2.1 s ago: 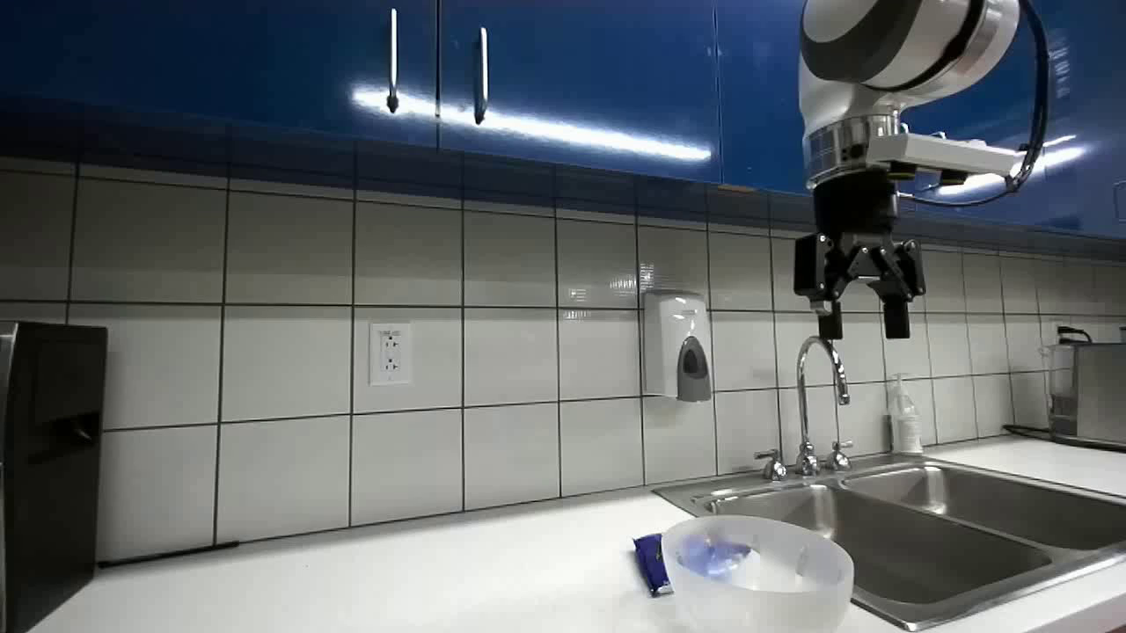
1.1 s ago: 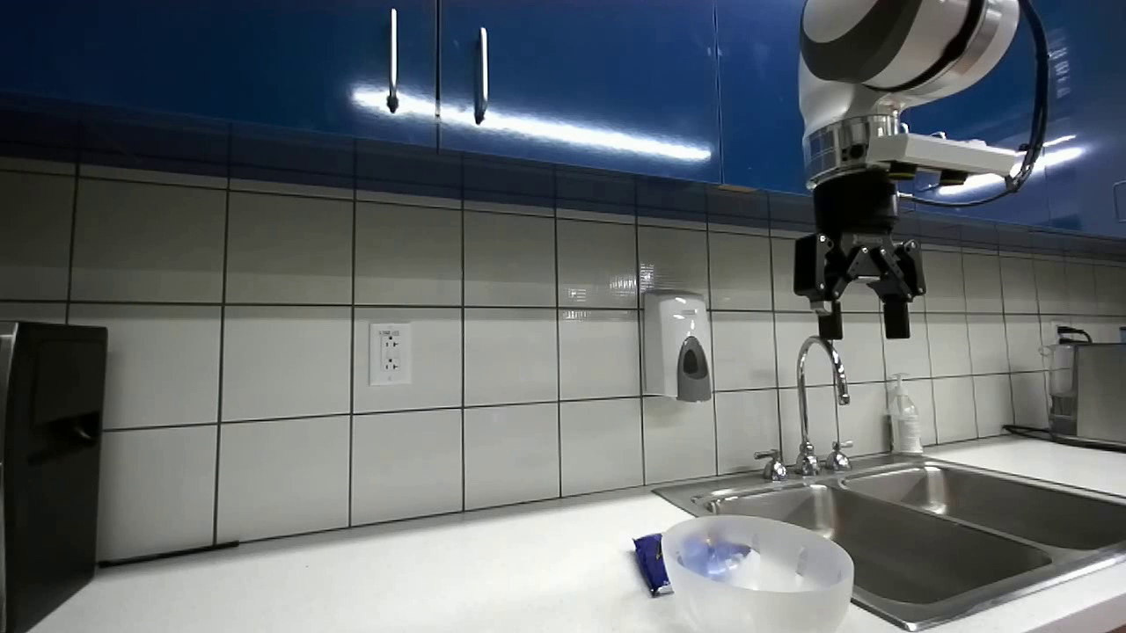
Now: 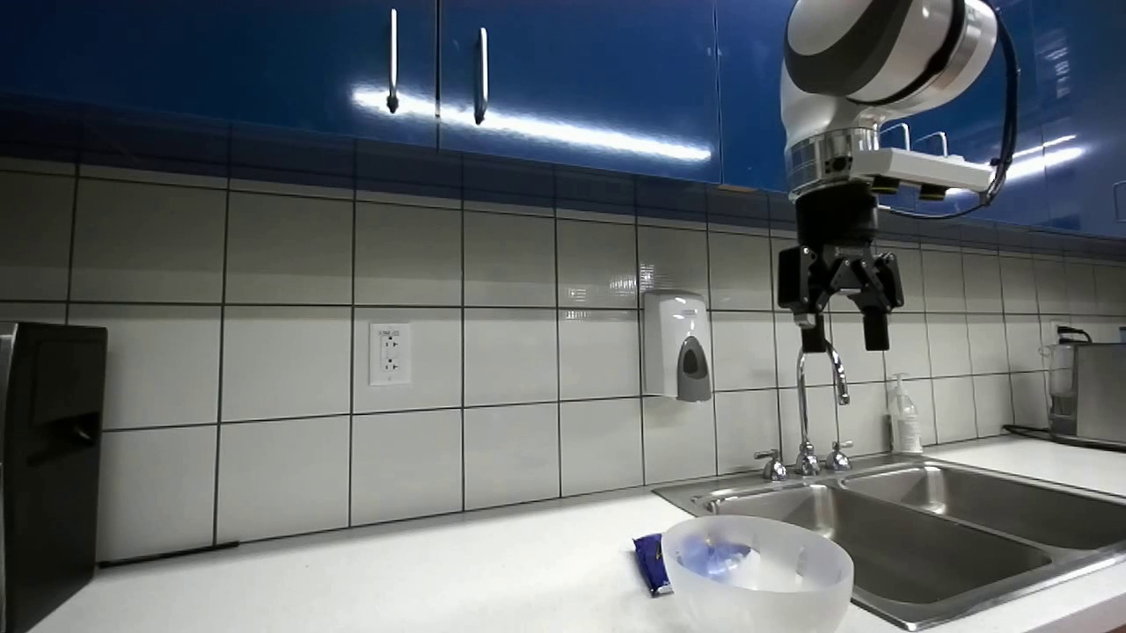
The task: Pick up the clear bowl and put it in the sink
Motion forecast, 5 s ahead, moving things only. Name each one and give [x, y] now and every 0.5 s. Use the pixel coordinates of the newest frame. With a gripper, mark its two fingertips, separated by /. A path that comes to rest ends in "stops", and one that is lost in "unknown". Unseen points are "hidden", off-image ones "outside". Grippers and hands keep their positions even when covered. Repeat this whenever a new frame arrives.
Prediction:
gripper: [871, 351]/[818, 354] [829, 385]/[781, 393] [798, 423]/[752, 436] [763, 472]/[718, 491] [738, 493]/[691, 513] [704, 508]/[656, 531] [685, 542]/[637, 571] [681, 561]/[631, 592] [698, 577]/[651, 606] [691, 589]/[674, 601] [695, 583]/[693, 585]

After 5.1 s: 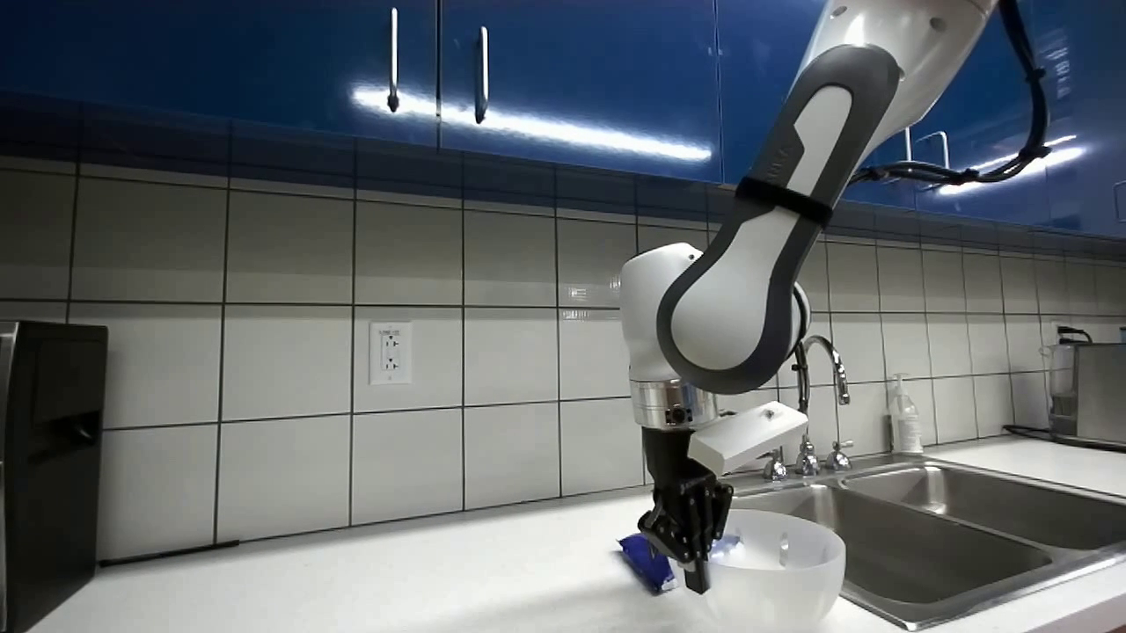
clear plastic bowl: [753, 571] [768, 530] [791, 486] [823, 450] [848, 443] [861, 455] [881, 467] [903, 486] [915, 509] [908, 531] [893, 549]
gripper: [698, 584]/[696, 586] [709, 566]/[706, 567] [729, 483]/[727, 485] [761, 451]/[759, 452] [783, 438]/[781, 439] [798, 454]/[796, 454] [820, 464]/[818, 465] [841, 480]/[839, 481] [864, 505]/[862, 506] [847, 530]/[844, 531] [832, 553]/[829, 554]

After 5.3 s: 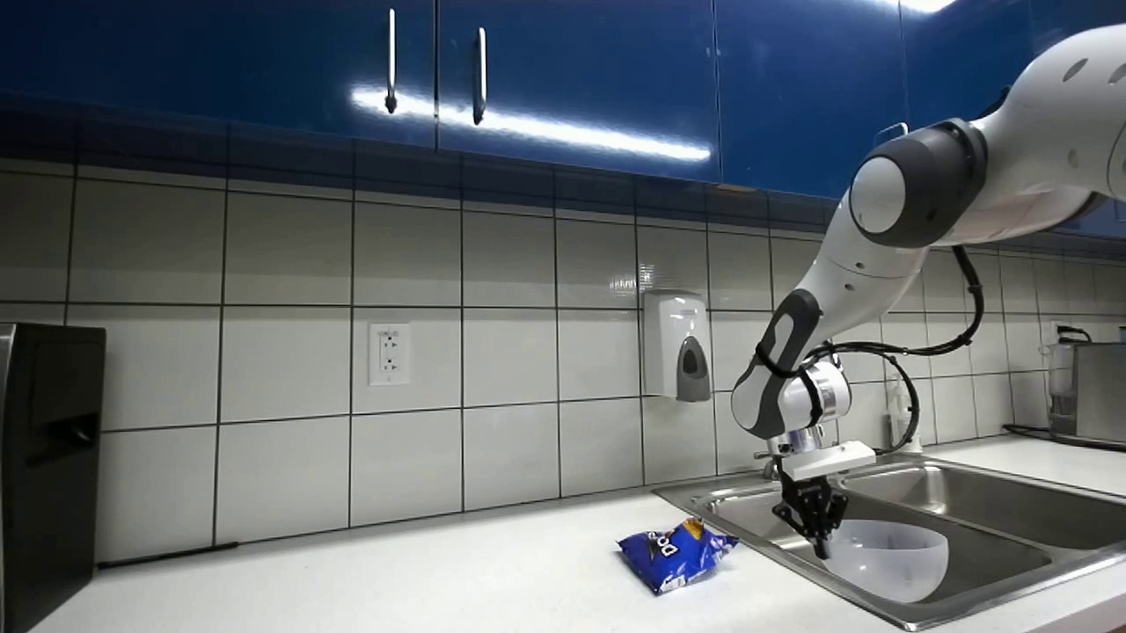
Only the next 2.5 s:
gripper: [826, 556]/[824, 557] [832, 553]/[814, 559] [840, 526]/[798, 538] [871, 492]/[823, 504] [918, 470]/[862, 480] [932, 471]/[872, 482]

